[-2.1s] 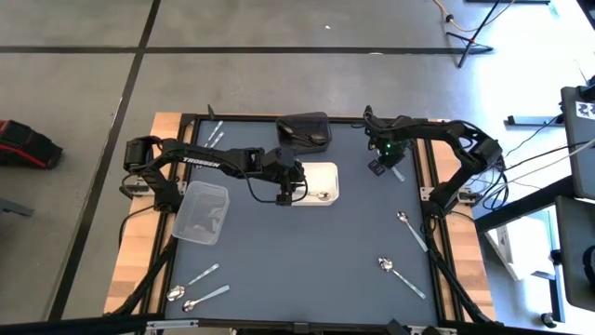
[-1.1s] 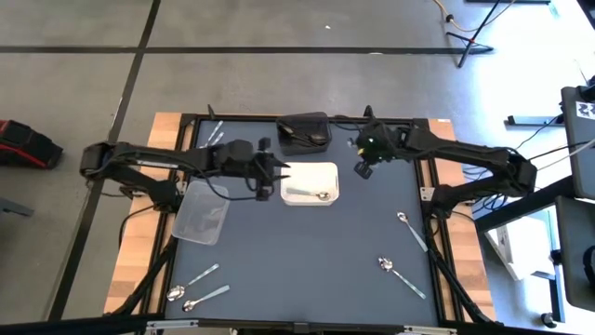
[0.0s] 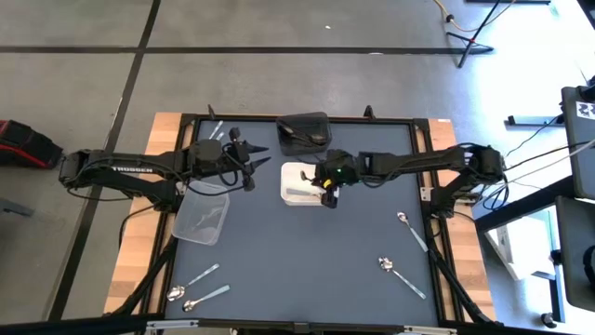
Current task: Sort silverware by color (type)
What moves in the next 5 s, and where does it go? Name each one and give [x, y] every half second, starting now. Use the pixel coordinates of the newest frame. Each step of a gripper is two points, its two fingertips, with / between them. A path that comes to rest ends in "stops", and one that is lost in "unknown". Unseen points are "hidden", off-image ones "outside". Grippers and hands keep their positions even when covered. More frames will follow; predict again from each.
small spoon with pale teal handle: [320, 185] [320, 187] [309, 186] [307, 186] [307, 186] [307, 186] [307, 186] [307, 186] [305, 186] stops
robot's right gripper: [312, 183]/[313, 182] [316, 186]/[316, 184] [338, 195]/[340, 186] [380, 207]/[384, 200] [396, 221]/[402, 215] [403, 223]/[409, 216] [405, 222]/[409, 216] [406, 218]/[406, 217] [373, 200]/[373, 200] [319, 176]/[319, 175] [311, 175]/[311, 175]

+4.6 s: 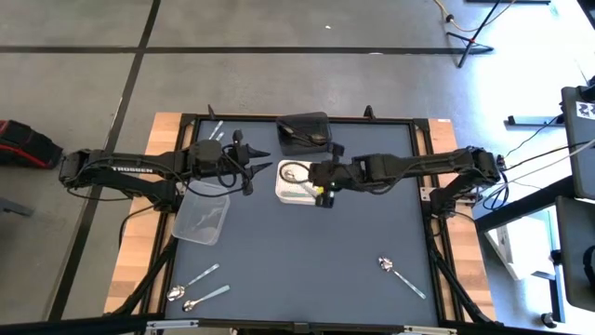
small spoon with pale teal handle: [205, 298] [205, 298] [205, 298] [205, 298] [205, 298] [205, 298] [205, 298] [218, 291] [238, 270] [267, 231] [297, 192]
robot's left gripper: [270, 155]/[272, 163] [270, 156]/[272, 163] [271, 156]/[272, 164] [279, 190]/[279, 198] [268, 250]/[266, 258] [224, 286]/[223, 294] [218, 288]/[218, 296] [225, 286]/[225, 288] [254, 273]/[254, 276] [291, 236]/[291, 240] [310, 189]/[310, 192]
robot's right gripper: [313, 172]/[314, 172] [311, 177]/[311, 177] [310, 183]/[311, 174] [319, 221]/[318, 211] [325, 257]/[322, 246] [318, 263]/[315, 252] [316, 266]/[313, 255] [317, 267]/[315, 256] [316, 266]/[314, 254] [323, 246]/[322, 234] [326, 226]/[328, 215]

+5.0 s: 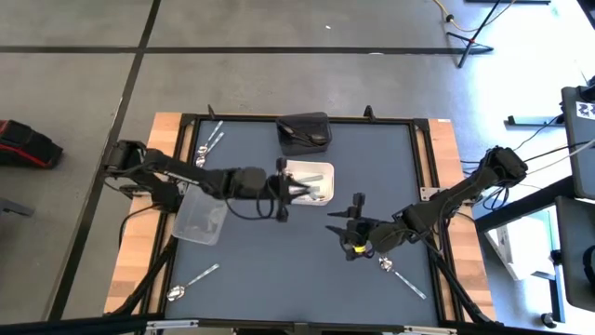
small spoon with pale teal handle: [297, 192] [301, 190] [305, 187] stops
spoon with marbled grey handle: [192, 283] [192, 283] [192, 283] [192, 283] hidden hidden hidden [212, 276] [238, 249] [241, 221] [215, 202]
robot's left gripper: [310, 189]/[310, 192] [308, 180]/[309, 184] [294, 197]/[294, 206] [244, 250]/[244, 259] [206, 273]/[209, 281] [200, 271]/[204, 280] [207, 277]/[207, 278] [222, 272]/[223, 273] [252, 246]/[252, 248] [255, 216]/[255, 218] [225, 197]/[226, 199]
robot's right gripper: [326, 226]/[328, 215] [323, 216]/[324, 205] [323, 219]/[324, 209] [323, 245]/[320, 234] [322, 244]/[320, 233] [321, 238]/[319, 227] [321, 238]/[319, 227] [322, 241]/[319, 230] [327, 246]/[325, 235] [327, 234]/[326, 224] [333, 208]/[335, 197]

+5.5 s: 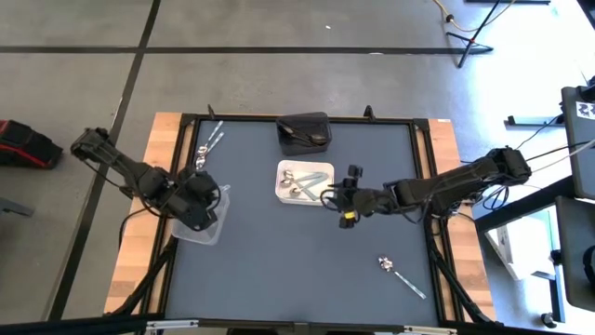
spoon with marbled grey handle: [206, 203] [197, 213] [195, 216] [195, 217] [197, 217] [199, 217] stops
robot's left gripper: [216, 196]/[216, 198] [202, 207]/[203, 208] [202, 206]/[204, 207] [204, 206]/[205, 208] [206, 207]/[207, 208] [209, 204]/[210, 206] [208, 207]/[209, 208] [212, 206]/[215, 210] [248, 226]/[249, 233] [261, 250]/[262, 257] [265, 251]/[265, 257]
robot's right gripper: [327, 198]/[328, 188] [319, 195]/[322, 186] [313, 191]/[316, 182] [311, 192]/[314, 183] [320, 198]/[322, 188] [338, 193]/[341, 183] [343, 201]/[345, 192] [350, 210]/[352, 200] [380, 251]/[383, 242] [403, 282]/[407, 273] [407, 280]/[407, 278]

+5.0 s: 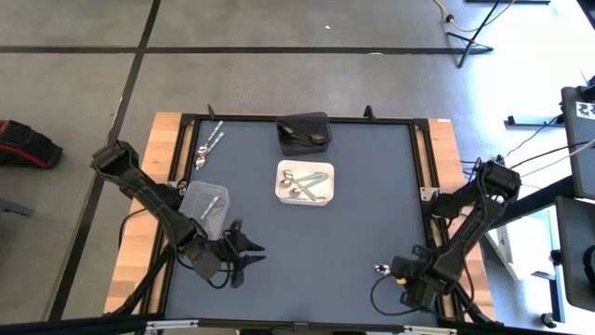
spoon with marbled grey handle: [401, 277] [356, 255] [320, 230] [318, 221] [311, 215] [311, 214] [265, 216] [224, 207] [207, 207] [207, 214] [207, 215]
robot's left gripper: [265, 251]/[265, 257] [280, 231]/[281, 238] [291, 223]/[291, 230] [297, 213]/[298, 224] [299, 209]/[300, 221] [300, 216]/[300, 217] [284, 212]/[284, 213] [229, 201]/[229, 202] [208, 208]/[208, 209] [207, 199]/[210, 205] [225, 150]/[229, 156]
robot's right gripper: [407, 280]/[407, 278] [352, 252]/[352, 251] [305, 230]/[305, 230] [303, 221]/[303, 221] [298, 216]/[298, 215] [298, 214]/[298, 213] [310, 217]/[310, 207] [314, 216]/[314, 206] [314, 217]/[314, 207] [314, 217]/[314, 206] [313, 197]/[314, 187]

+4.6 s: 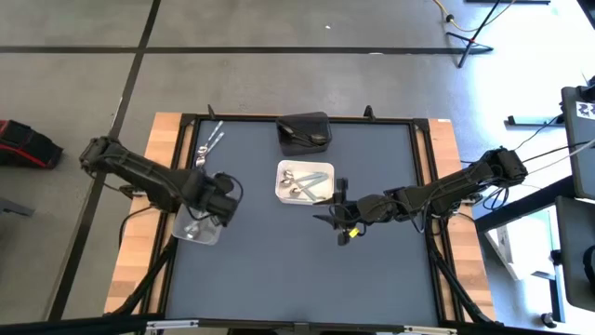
spoon with marbled grey handle: [209, 150] [209, 150] [209, 150] [209, 150] [210, 150] [210, 150] [213, 149] [224, 146] [227, 156] [212, 187] [204, 208]
robot's left gripper: [214, 193]/[217, 199] [225, 139]/[230, 147] [211, 123]/[218, 130] [219, 133]/[225, 139] [216, 135]/[222, 141] [216, 138]/[221, 143] [223, 142]/[224, 143] [237, 134]/[238, 135] [245, 140]/[246, 142] [222, 170]/[224, 172] [215, 192]/[217, 193]
robot's right gripper: [314, 215]/[314, 205] [313, 190]/[314, 180] [314, 167]/[316, 158] [315, 164]/[317, 155] [313, 166]/[315, 157] [312, 168]/[314, 159] [312, 168]/[314, 159] [312, 167]/[314, 158] [314, 178]/[315, 169] [312, 188]/[313, 179] [312, 188]/[313, 178]

